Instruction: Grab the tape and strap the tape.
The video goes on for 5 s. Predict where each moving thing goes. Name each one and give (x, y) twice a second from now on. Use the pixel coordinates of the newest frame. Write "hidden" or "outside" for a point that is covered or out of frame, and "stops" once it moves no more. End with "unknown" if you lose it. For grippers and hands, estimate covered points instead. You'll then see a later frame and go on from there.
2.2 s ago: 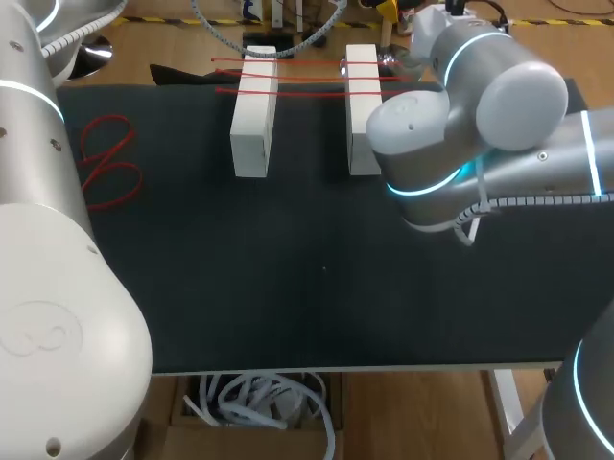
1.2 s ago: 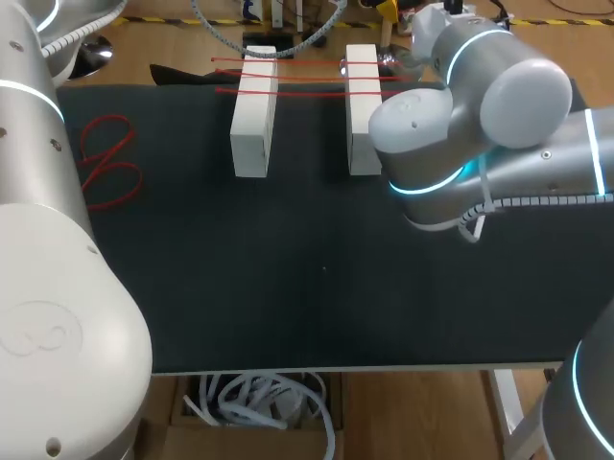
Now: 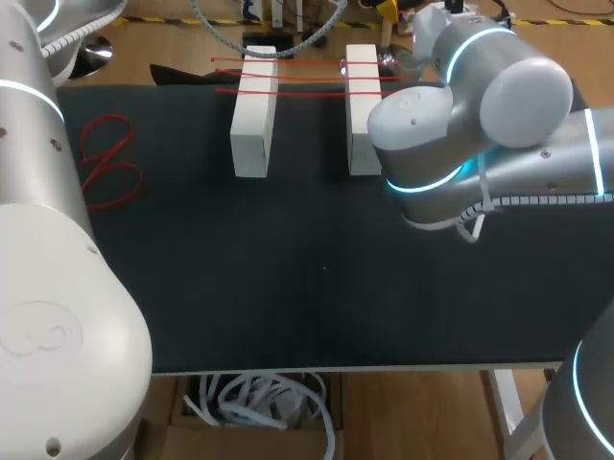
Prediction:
robot's right gripper: (444, 10) (444, 9) (441, 10) (440, 10) (436, 11) (433, 12) (427, 14) (426, 14) (423, 15) (421, 15) (418, 14)

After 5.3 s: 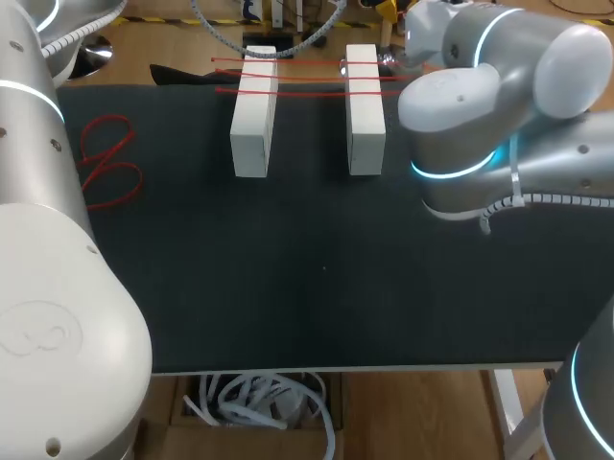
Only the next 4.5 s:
robot's left gripper: (394, 12) (394, 12) (394, 12) (394, 12) (394, 12) (394, 12) (394, 12) (394, 12) (394, 12) (379, 14)
robot's right gripper: (414, 13) (412, 16) (412, 16) (411, 16) (411, 16) (416, 18) (421, 28) (476, 41) (502, 32) (504, 30)

